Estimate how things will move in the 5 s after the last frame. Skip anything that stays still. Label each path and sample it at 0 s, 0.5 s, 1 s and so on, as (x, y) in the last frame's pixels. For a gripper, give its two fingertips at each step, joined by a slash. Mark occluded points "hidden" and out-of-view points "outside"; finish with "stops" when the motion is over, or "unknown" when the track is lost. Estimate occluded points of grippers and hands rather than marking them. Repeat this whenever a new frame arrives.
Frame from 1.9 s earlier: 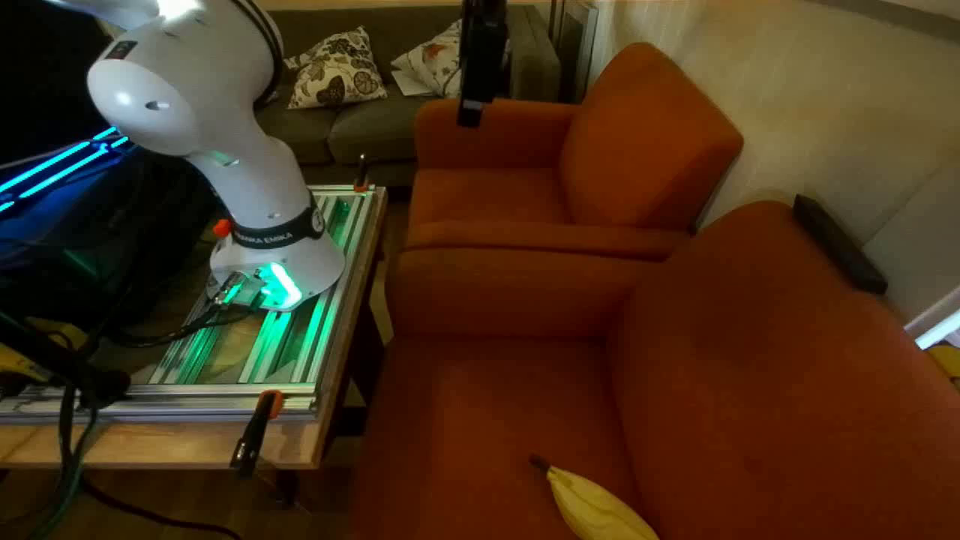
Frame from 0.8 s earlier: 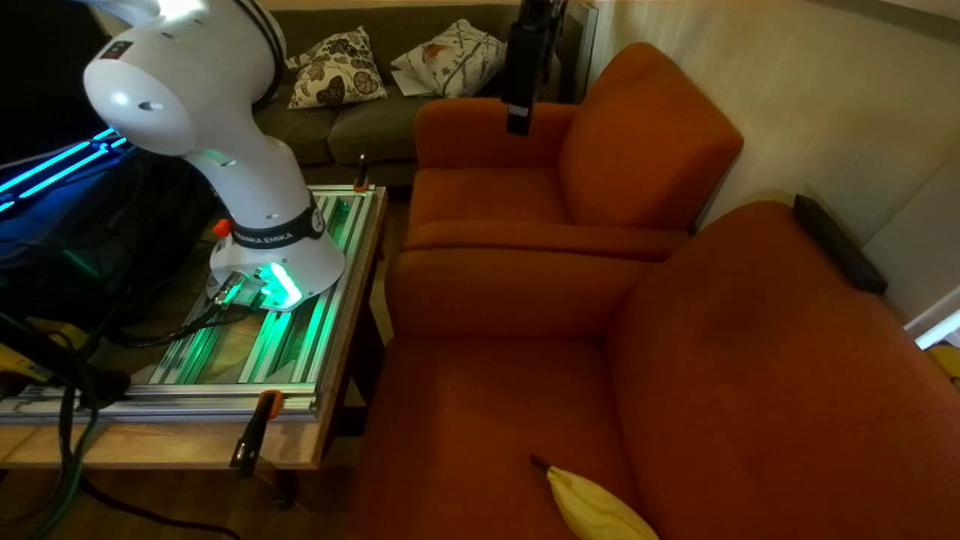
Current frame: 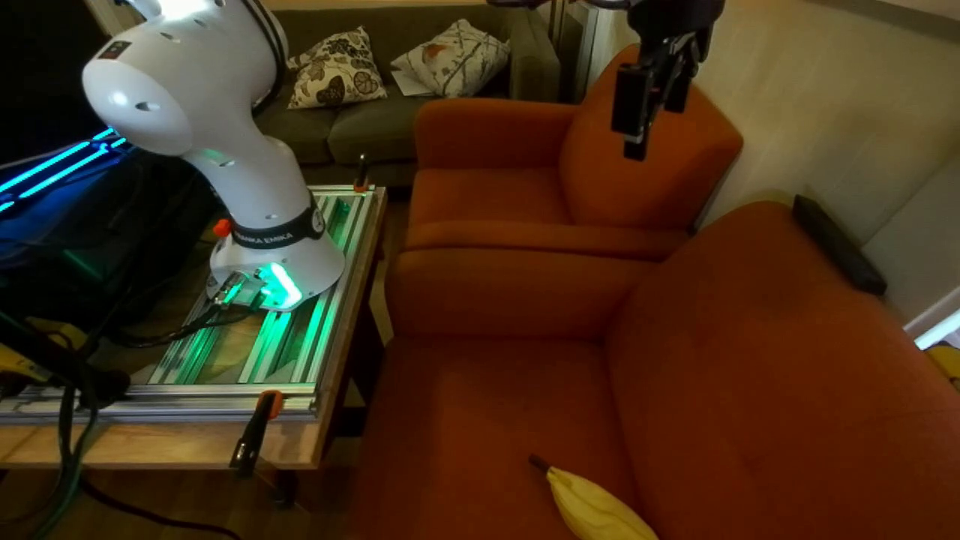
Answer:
gripper: (639, 158)/(676, 115) (660, 156)/(700, 111) (719, 179)/(768, 129) (752, 197)/(794, 149) (764, 208)/(802, 163) (763, 212)/(801, 168) (763, 212)/(800, 168) (763, 212)/(800, 168) (763, 212)/(800, 168) (764, 213)/(801, 169) (776, 231)/(815, 185)

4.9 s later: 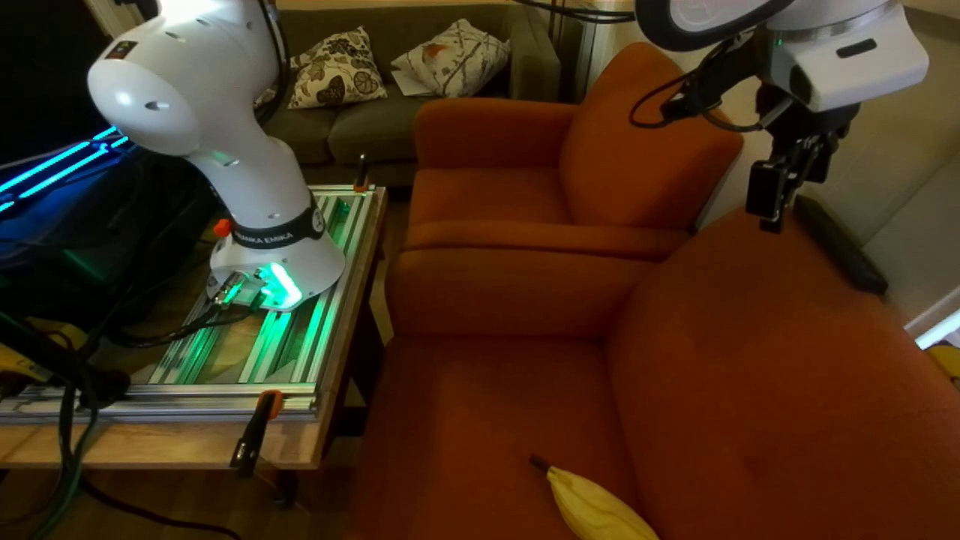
gripper: (774, 230)/(814, 184) (786, 237)/(817, 191) (792, 243)/(816, 197) (800, 249)/(819, 203) (802, 257)/(818, 210) (806, 260)/(819, 213) (815, 261)/(826, 215) (817, 261)/(827, 215) (821, 255)/(825, 228) (825, 253)/(828, 231) (840, 260)/(846, 214)

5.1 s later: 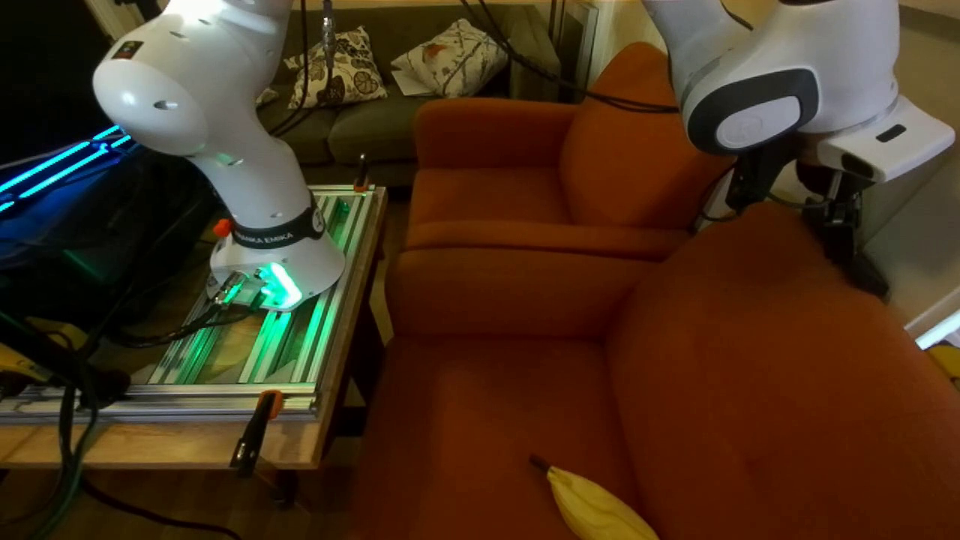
gripper: (844, 261)/(849, 213) (856, 267)/(856, 218) (860, 281)/(857, 232) (861, 289)/(858, 239) (866, 296)/(863, 246) (869, 296)/(866, 246) (870, 287)/(868, 256) (869, 285)/(869, 257) (870, 285)/(869, 256) (900, 306)/(893, 274) (891, 286)/(869, 232)

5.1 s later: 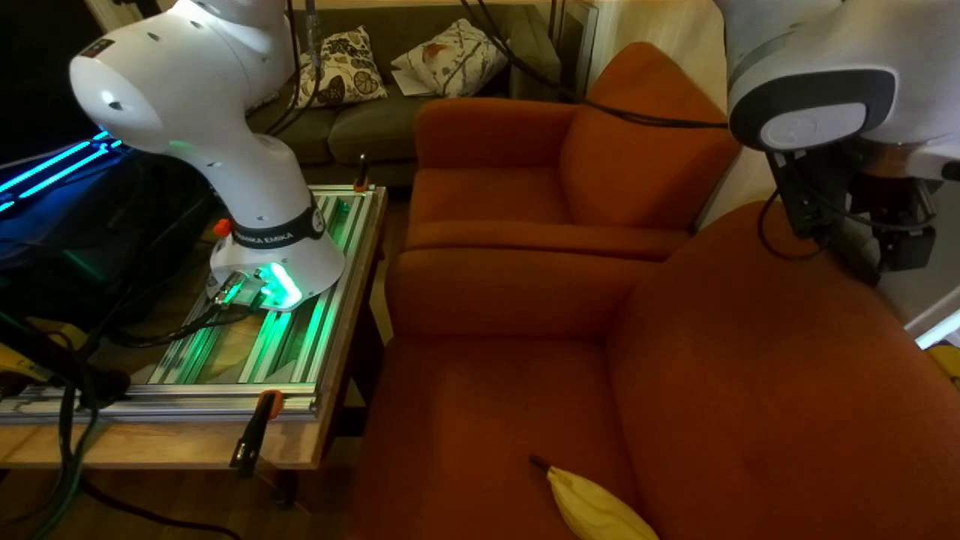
gripper: (887, 268)/(860, 215) (854, 234)/(816, 188) (818, 221)/(786, 180) (806, 204)/(776, 169) (816, 201)/(780, 174) (804, 199)/(766, 178) (797, 197)/(758, 182) (797, 200)/(759, 186) (807, 202)/(769, 191) (818, 206)/(780, 195) (830, 206)/(792, 197)

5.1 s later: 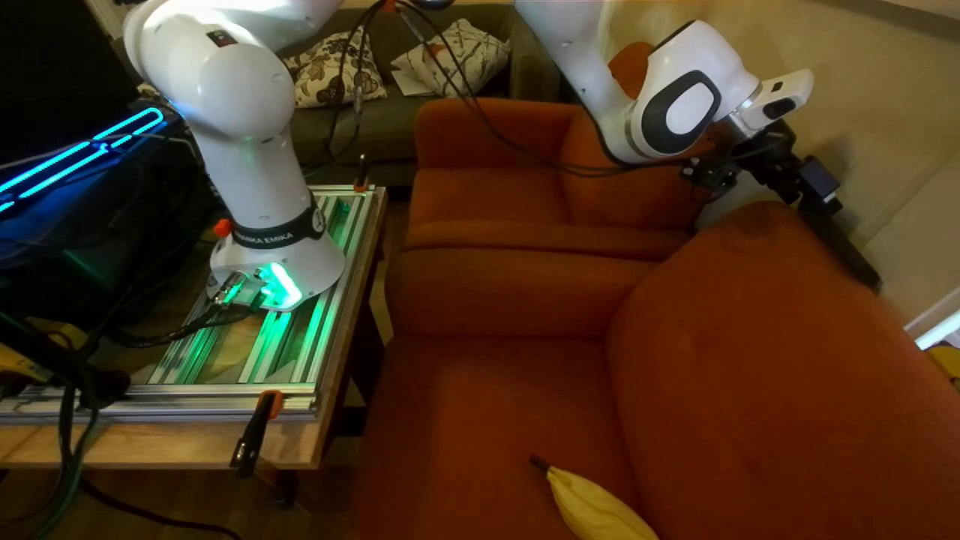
black remote control: (838, 245) (839, 245) (840, 246) (848, 251) (859, 264) (869, 273) stops
gripper: (831, 208)/(793, 198) (840, 211)/(800, 204) (832, 212)/(807, 209) (838, 211)/(820, 210) (843, 213)/(832, 213) (830, 210)/(830, 210) (821, 212)/(821, 212) (815, 224)/(813, 224) (832, 196)/(805, 198) (825, 189)/(781, 195) (839, 197)/(791, 205)

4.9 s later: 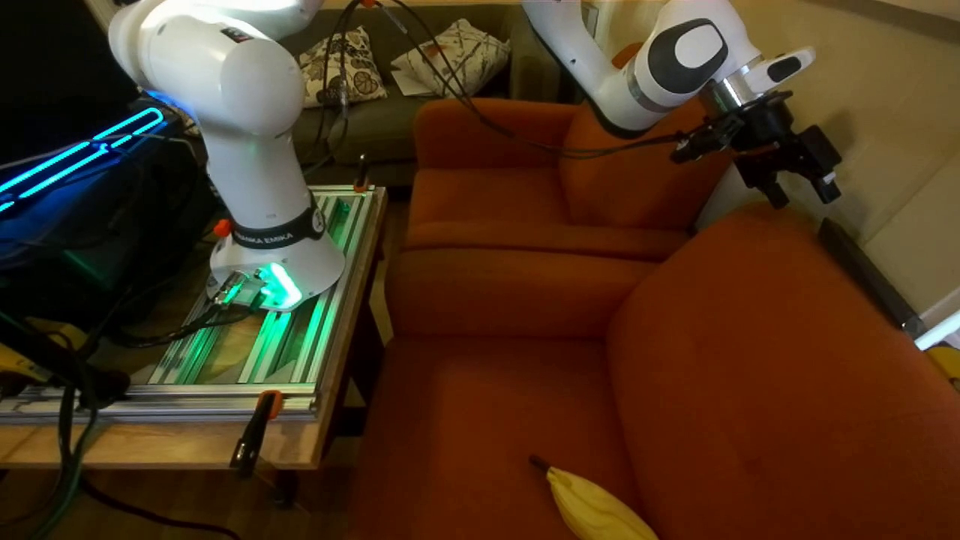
gripper: (831, 195)/(784, 202) (861, 209)/(808, 218) (884, 215)/(825, 227) (898, 216)/(832, 234) (913, 208)/(841, 236) (917, 211)/(844, 241) (894, 233)/(856, 247) (872, 260)/(872, 260) (872, 256)/(872, 256) (881, 234)/(857, 241) (911, 189)/(866, 198)

